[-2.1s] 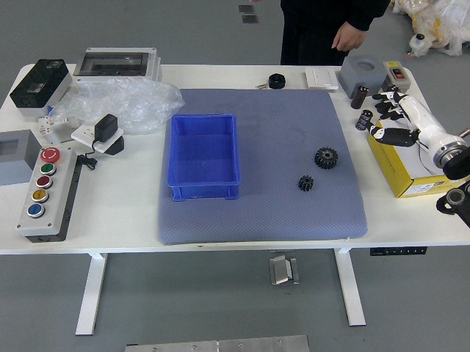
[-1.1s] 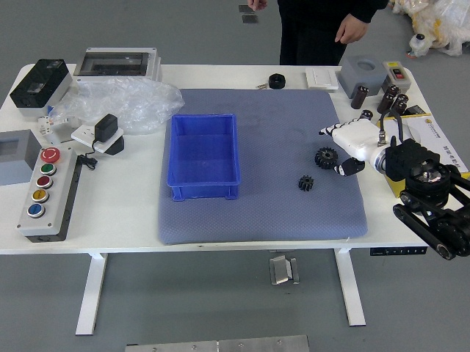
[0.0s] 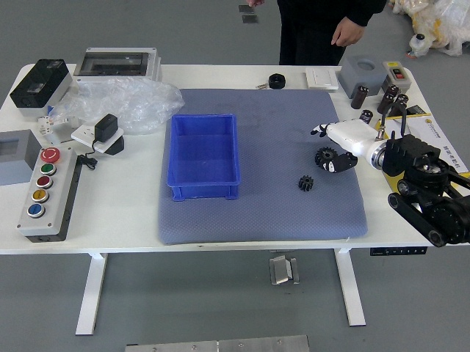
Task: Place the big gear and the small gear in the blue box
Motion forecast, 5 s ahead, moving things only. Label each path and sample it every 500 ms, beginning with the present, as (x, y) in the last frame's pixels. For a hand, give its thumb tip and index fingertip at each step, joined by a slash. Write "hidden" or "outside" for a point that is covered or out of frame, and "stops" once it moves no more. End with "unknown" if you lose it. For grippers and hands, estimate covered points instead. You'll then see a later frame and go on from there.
big black gear: (326, 158) (326, 158) (326, 158) (326, 159) (325, 156) (317, 140) (284, 118) (230, 121) (209, 147) (198, 171) (198, 171)
white and black robot hand: (323, 166)/(311, 133) (331, 170)/(320, 139) (330, 170)/(321, 142) (326, 171)/(322, 147) (325, 168)/(321, 145) (316, 153)/(314, 129) (280, 133)/(278, 106) (231, 137)/(224, 108) (209, 156)/(205, 125) (207, 155)/(209, 109) (265, 159)/(266, 123)

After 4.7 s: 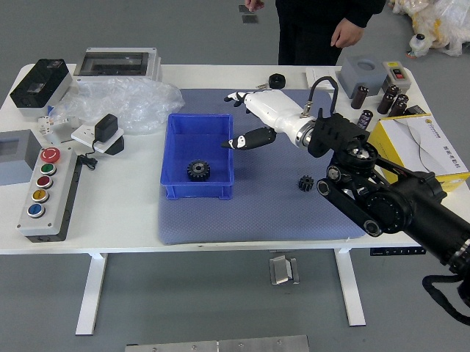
white and black robot hand: (222, 144)/(225, 100) (294, 168)/(293, 139) (303, 180)/(303, 155) (303, 181)/(302, 158) (302, 183)/(301, 161) (301, 185)/(300, 164) (301, 187)/(299, 167) (300, 189)/(298, 170) (301, 190)/(299, 171) (303, 188)/(300, 170) (302, 194)/(298, 176)
human hand on the left: (251, 11)/(259, 9) (252, 17)/(259, 14) (250, 34)/(256, 33) (235, 52)/(238, 55) (220, 69)/(220, 76) (205, 86)/(202, 98) (190, 104)/(184, 119) (176, 102)/(174, 119) (170, 44)/(189, 52) (173, 66)/(181, 56) (164, 58)/(176, 53)
human hand on the right: (331, 45)/(337, 47) (340, 53)/(345, 54) (350, 56)/(355, 59) (340, 53)/(345, 55) (330, 50)/(335, 51) (320, 46)/(325, 47) (310, 43)/(315, 43) (301, 42)/(306, 41) (298, 48)/(303, 47) (295, 51)/(300, 51) (295, 54)/(300, 53)

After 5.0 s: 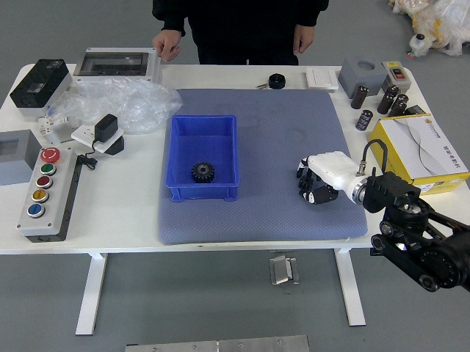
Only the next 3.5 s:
small black gear: (305, 183) (305, 183) (306, 179) (300, 155) (266, 133) (227, 129) (219, 139) (224, 151)
white and black robot hand: (302, 194)/(298, 176) (302, 192)/(299, 178) (304, 186)/(301, 173) (298, 162)/(295, 148) (264, 141)/(260, 126) (227, 138)/(221, 122) (206, 144)/(202, 115) (194, 150)/(195, 105)
human hand on the left: (164, 58)/(176, 53) (159, 55)/(172, 51) (158, 55)/(171, 50) (159, 56)/(173, 50) (160, 56)/(174, 48) (162, 55)/(177, 46) (167, 52)/(183, 44) (173, 50)/(189, 41)
human hand on the right: (295, 54)/(300, 53) (295, 55)/(300, 54) (295, 55)/(300, 54) (295, 54)/(300, 54) (294, 54)/(299, 54) (293, 55)/(298, 54) (299, 58)/(304, 57) (307, 61)/(313, 60)

